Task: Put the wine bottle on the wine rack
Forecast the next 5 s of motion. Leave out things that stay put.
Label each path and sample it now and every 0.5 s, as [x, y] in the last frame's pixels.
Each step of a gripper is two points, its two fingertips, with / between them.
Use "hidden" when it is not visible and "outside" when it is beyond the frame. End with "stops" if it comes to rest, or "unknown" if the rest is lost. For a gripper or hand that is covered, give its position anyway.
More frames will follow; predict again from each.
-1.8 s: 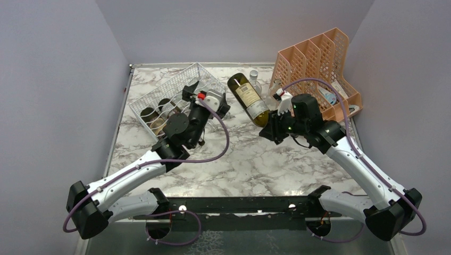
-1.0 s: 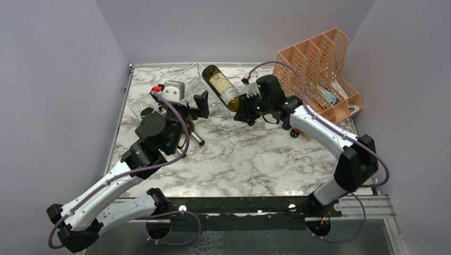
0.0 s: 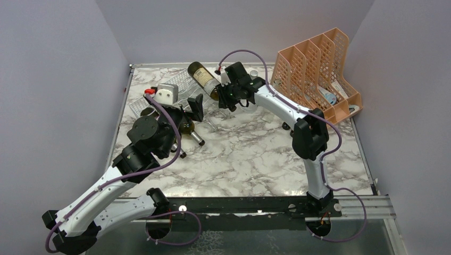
slim clear glass bottle: [271, 104] [271, 104] [271, 104] [271, 104] [271, 104] [271, 104] [271, 104] [270, 109] [264, 124] [258, 136] [255, 140]
robot's left gripper: [174, 90]/[201, 94] [175, 89]/[202, 94] [175, 90]/[202, 95] [174, 90]/[201, 95] [177, 89]/[204, 96] [187, 89]/[213, 97] [193, 90]/[218, 98] [217, 95]/[238, 110] [245, 121]/[258, 138] [246, 139]/[255, 156] [249, 142]/[255, 156]
robot's right gripper: [219, 107]/[224, 104] [220, 106]/[225, 103] [217, 100]/[223, 96] [216, 96]/[226, 91] [240, 82]/[257, 76] [265, 77]/[284, 76] [273, 84]/[281, 84] [272, 89]/[279, 88] [273, 108]/[279, 107] [261, 126]/[265, 124] [256, 127]/[260, 124]

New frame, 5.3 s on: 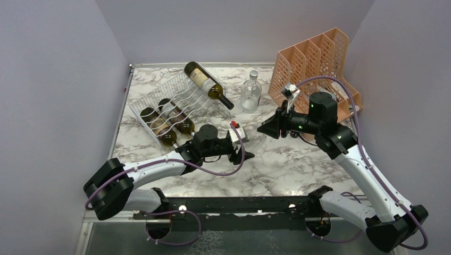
slim clear glass bottle: [255, 140] [256, 139] [259, 129] [261, 117] [260, 117] [258, 115] [254, 112] [253, 110] [252, 108] [254, 108] [261, 110]
robot's left gripper: [251, 142]/[255, 154] [253, 134]/[254, 148] [259, 111]/[259, 125] [265, 108]/[261, 120] [266, 112]/[260, 121] [267, 111]/[260, 120] [264, 107]/[258, 116] [264, 107]/[257, 116] [262, 104]/[256, 113] [264, 105]/[258, 113] [268, 111]/[261, 118]
robot's right gripper: [258, 128]/[261, 124] [264, 127]/[274, 118] [282, 119]/[296, 110] [280, 123]/[295, 114] [275, 133]/[287, 122] [269, 143]/[280, 134] [268, 144]/[273, 140] [264, 142]/[271, 137] [268, 140]/[272, 137] [266, 140]/[274, 133] [262, 135]/[270, 128]

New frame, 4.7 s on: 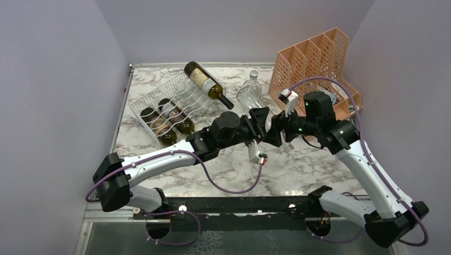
slim clear glass bottle: [259, 113] [263, 107] [269, 99] [263, 97] [239, 101] [208, 94] [189, 92] stops
robot's left gripper: [268, 110]/[262, 117] [268, 110]/[261, 118] [258, 104]/[260, 125] [223, 106]/[244, 123] [179, 98]/[203, 107] [157, 105]/[182, 111] [156, 108]/[180, 112] [159, 108]/[184, 112] [159, 108]/[184, 112] stops
robot's right gripper: [263, 138]/[274, 130] [262, 135]/[270, 128] [269, 121]/[280, 116] [264, 120]/[275, 116] [240, 123]/[249, 118] [205, 111]/[215, 106] [191, 108]/[201, 102] [190, 109]/[200, 103] [191, 109]/[201, 102] [191, 109]/[202, 101] [189, 106]/[200, 98]

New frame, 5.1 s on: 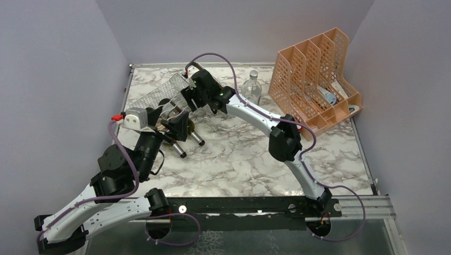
wide clear bottle with silver cap: [251, 93] [251, 93] [251, 93] [251, 93] [251, 94] [253, 98] [257, 108] [257, 114] [255, 113] [252, 113] [250, 112]
robot's left gripper: [162, 108]/[188, 112] [163, 108]/[188, 112] [166, 107]/[192, 112] [168, 107]/[194, 112] [169, 107]/[195, 112] [170, 107]/[196, 111] [176, 107]/[202, 111] [179, 106]/[204, 112] stops
robot's right gripper: [188, 105]/[200, 97] [194, 91]/[207, 82] [233, 70]/[250, 65] [248, 71]/[262, 68] [248, 77]/[255, 76] [256, 88]/[263, 87] [265, 124]/[271, 123] [263, 137]/[269, 136] [261, 144]/[267, 143] [255, 140]/[262, 139] [253, 135]/[260, 134]

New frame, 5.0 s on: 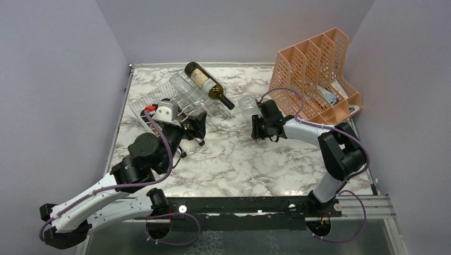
wide clear bottle with silver cap: [250, 112] [250, 110] [253, 110] [257, 114] [253, 112] [215, 107] [177, 102] [171, 98] [168, 100] stops
robot's left gripper: [180, 106]/[206, 112] [180, 106]/[206, 112] [179, 106]/[205, 112] [179, 106]/[205, 112] [178, 106]/[204, 111] [170, 105]/[195, 109] [159, 105]/[185, 107] [156, 106]/[182, 108] [155, 106]/[180, 108] [155, 106]/[180, 108] [156, 111]/[181, 114]
robot's right gripper: [253, 135]/[260, 135] [253, 132]/[258, 131] [255, 133]/[261, 132] [260, 140]/[265, 139] [259, 131]/[264, 130] [225, 117]/[230, 114] [189, 123]/[194, 121] [182, 121]/[187, 118] [178, 119]/[186, 115] [170, 113]/[186, 104] [195, 112]/[215, 104]

